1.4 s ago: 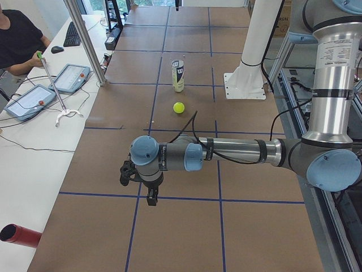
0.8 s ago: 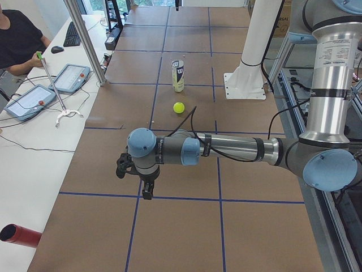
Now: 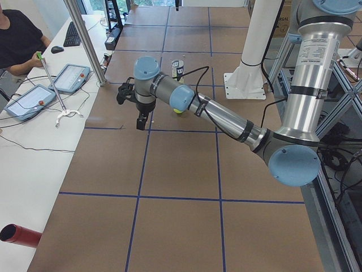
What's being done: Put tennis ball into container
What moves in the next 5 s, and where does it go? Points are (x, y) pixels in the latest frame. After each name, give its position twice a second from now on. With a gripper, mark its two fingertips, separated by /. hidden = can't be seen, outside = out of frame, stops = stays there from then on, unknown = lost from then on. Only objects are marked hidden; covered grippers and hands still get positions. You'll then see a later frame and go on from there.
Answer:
yellow tennis ball: (179, 108) (179, 108) (179, 108) (179, 108) (179, 108) (179, 108) (179, 108) (177, 96) (175, 80) (173, 65) (177, 57)
robot gripper: (140, 130)/(143, 124) (153, 122)/(155, 116) (166, 114)/(168, 109) (176, 109)/(177, 103) (179, 111)/(179, 104) (180, 112)/(180, 105) (180, 113)/(180, 106) (179, 102)/(179, 95) (177, 85)/(177, 79) (175, 69)/(175, 63) (180, 61)/(179, 56)

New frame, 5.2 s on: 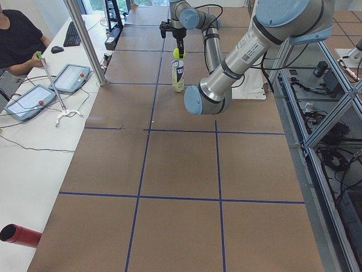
yellow tennis ball: (179, 54) (178, 58) (178, 63) (178, 66) stops
robot gripper: (182, 58)/(181, 53) (181, 60)/(180, 55) (180, 62)/(179, 57) (180, 63)/(179, 59) (176, 66)/(176, 61) (154, 87)/(157, 82) (148, 130)/(150, 124) (141, 173)/(144, 166) (138, 201)/(140, 193) (139, 202)/(142, 194) (141, 203)/(144, 195)

